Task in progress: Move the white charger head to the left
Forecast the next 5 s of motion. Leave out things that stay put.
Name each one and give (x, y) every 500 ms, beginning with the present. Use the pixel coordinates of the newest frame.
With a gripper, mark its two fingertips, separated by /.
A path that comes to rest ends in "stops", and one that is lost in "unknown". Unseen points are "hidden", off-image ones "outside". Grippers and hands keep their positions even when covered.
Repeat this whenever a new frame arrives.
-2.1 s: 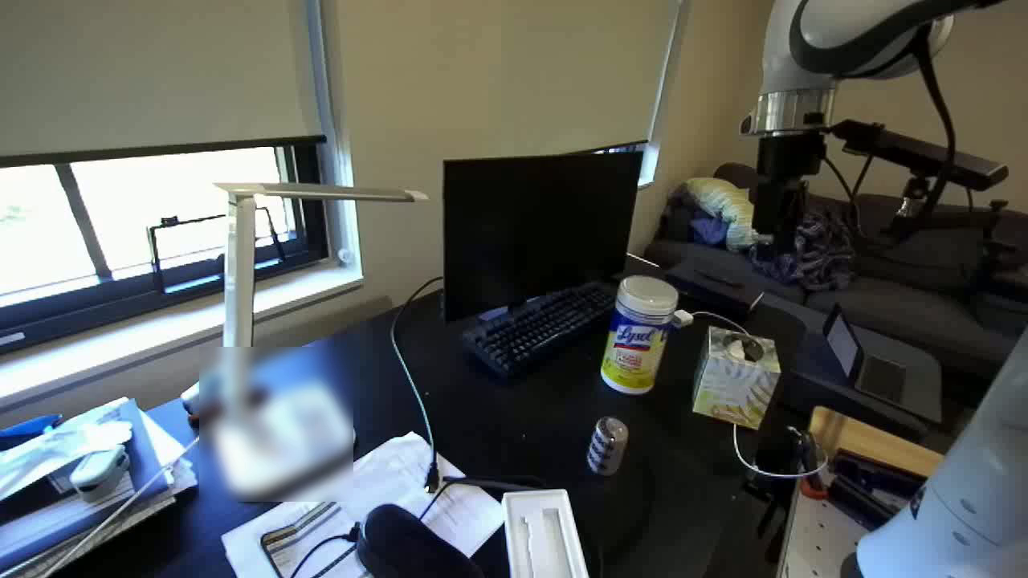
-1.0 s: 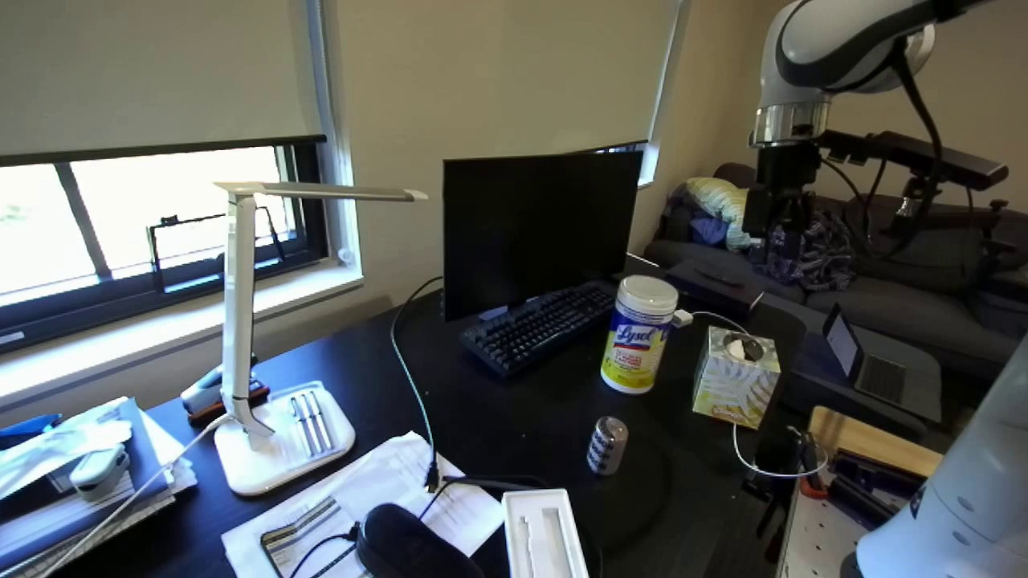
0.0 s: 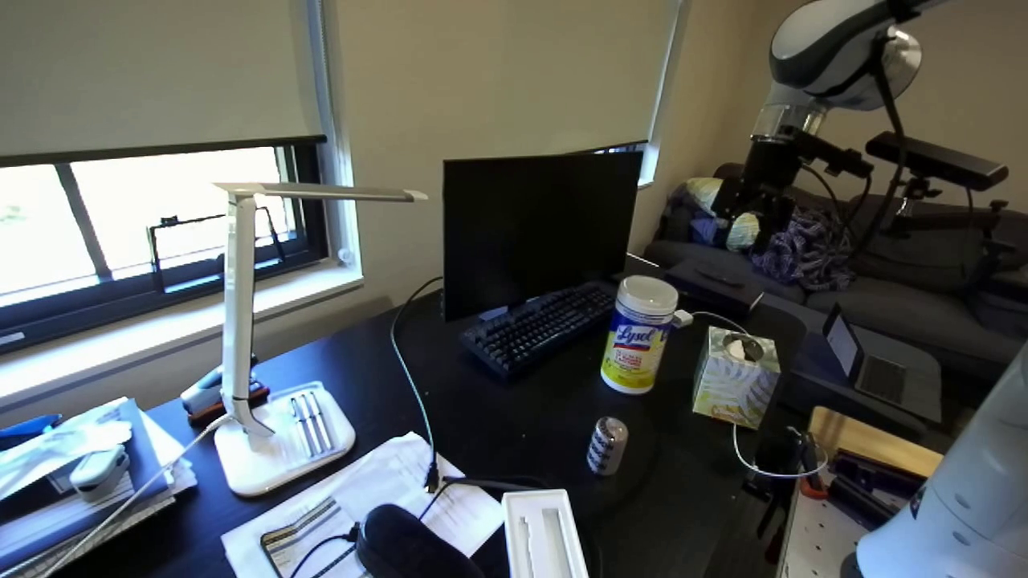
black robot gripper: (713, 246)/(757, 258) (670, 242)/(714, 258) (696, 260)/(746, 273) (687, 257)/(735, 274) (679, 267)/(727, 284) (671, 276)/(720, 294) (665, 283)/(710, 298) (659, 294)/(700, 309) (657, 303)/(694, 319) (658, 307)/(694, 323) (662, 312)/(692, 325)

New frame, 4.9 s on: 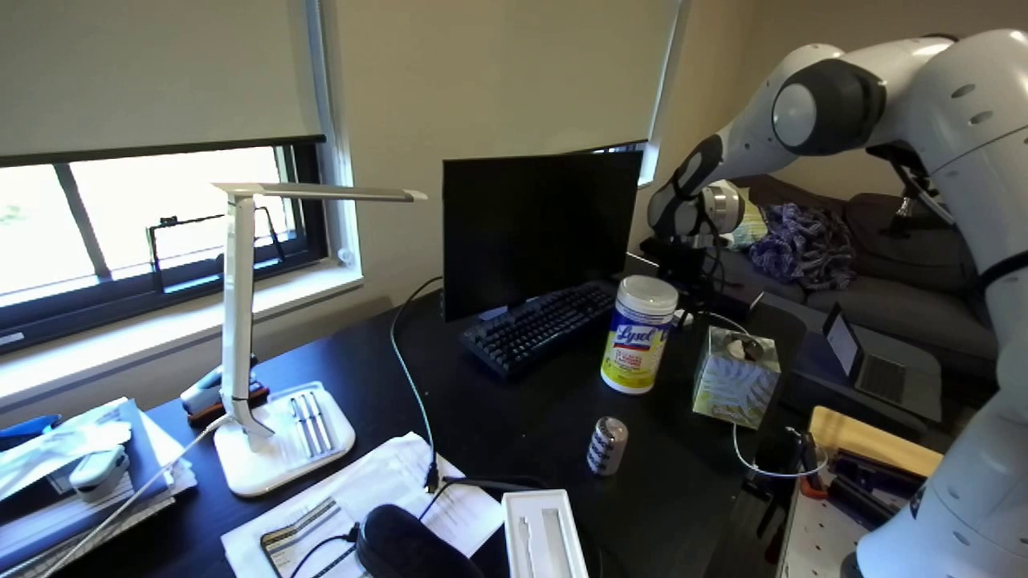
white charger head: (681, 318) (681, 318) (678, 316) (678, 307) (678, 297) (721, 303) (753, 323) hidden hidden hidden hidden
black robot gripper: (660, 311)/(694, 326) (667, 313)/(687, 323) (670, 311)/(684, 321) (670, 303)/(686, 311) (670, 294)/(687, 302) (711, 300)/(732, 307) (741, 320)/(764, 326) (752, 337)/(775, 344) (753, 349)/(776, 356) stops

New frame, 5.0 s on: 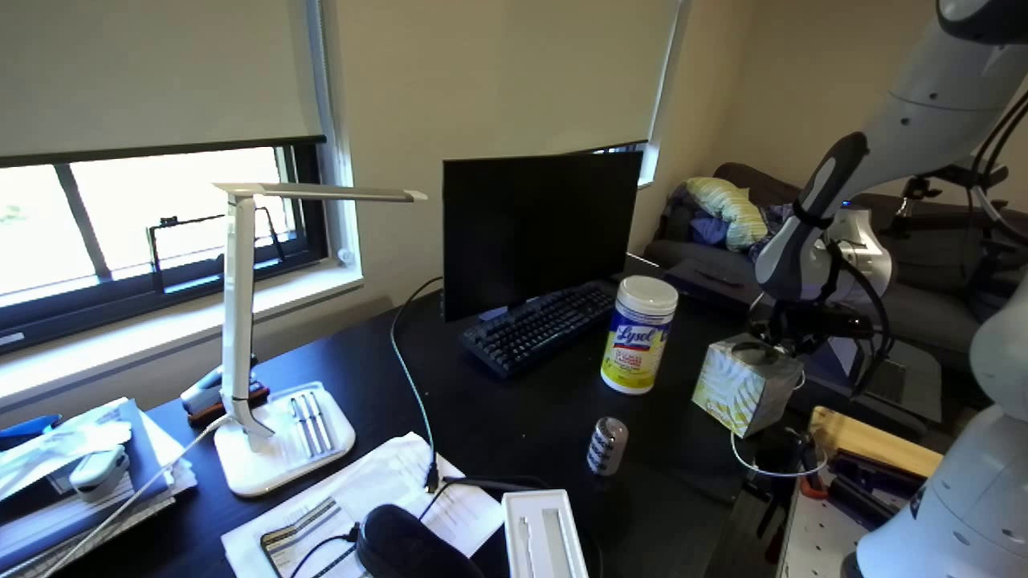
white charger head: hidden hidden hidden hidden hidden (768, 360) (774, 366) (778, 396) (760, 403) (746, 412) (765, 408)
patterned tissue box: (747, 384) (736, 387) (730, 390) (724, 394) (718, 397) (718, 397) (718, 397) (717, 397) (713, 398) (686, 416) (684, 417)
black robot gripper: (750, 352)/(773, 360) (758, 368)/(779, 378) (751, 367)/(769, 378) (742, 363)/(756, 376) (724, 346)/(735, 359) (765, 352)/(773, 366) (769, 358)/(779, 373) (776, 390)/(783, 406) (758, 395)/(765, 411) (746, 404)/(755, 424) (765, 400)/(773, 419)

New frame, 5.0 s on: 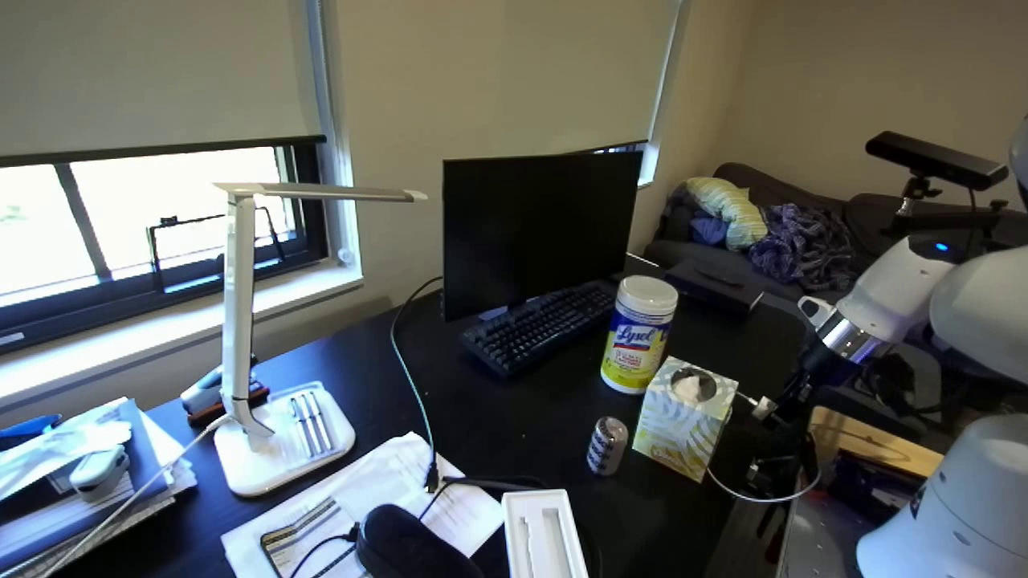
white charger head: (765, 408) (748, 410) (731, 413) (709, 420) (687, 428) (666, 435) (650, 427) (626, 411) (585, 384) (601, 408) (642, 426)
patterned tissue box: (684, 417) (682, 418) (679, 419) (654, 418) (628, 417) (603, 415) (586, 410) (561, 403) (520, 394) stops
small silver can: (607, 446) (607, 446) (607, 446) (592, 449) (577, 451) (561, 453) (542, 450) (524, 448) (514, 448) stops
black robot gripper: (765, 400)/(773, 419) (746, 402)/(754, 420) (728, 405)/(736, 421) (704, 412)/(713, 428) (679, 420)/(690, 436) (656, 427)/(667, 443) (640, 418)/(652, 433) (614, 402)/(627, 416) (573, 374)/(586, 389) (590, 397)/(605, 413) (639, 416)/(651, 437)

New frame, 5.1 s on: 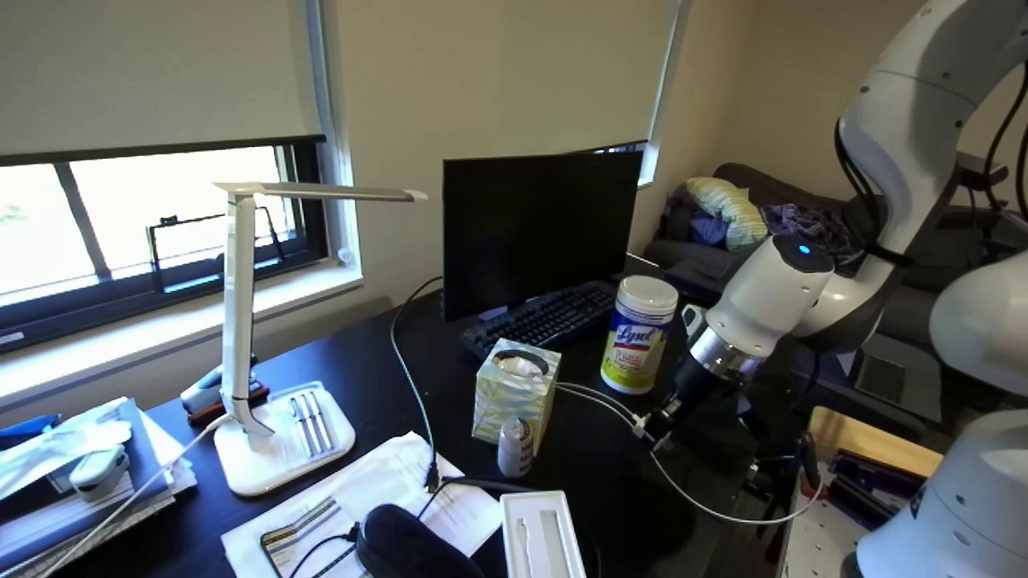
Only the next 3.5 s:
white charger head: (647, 429) (678, 457) (676, 456) (672, 455) (677, 459) (682, 464) stops
black robot gripper: (646, 419)/(657, 440) (679, 449)/(691, 469) (677, 448)/(690, 470) (673, 447)/(687, 470) (670, 456)/(684, 471) (667, 464)/(681, 472) (656, 437)/(670, 443) (646, 408)/(660, 414)

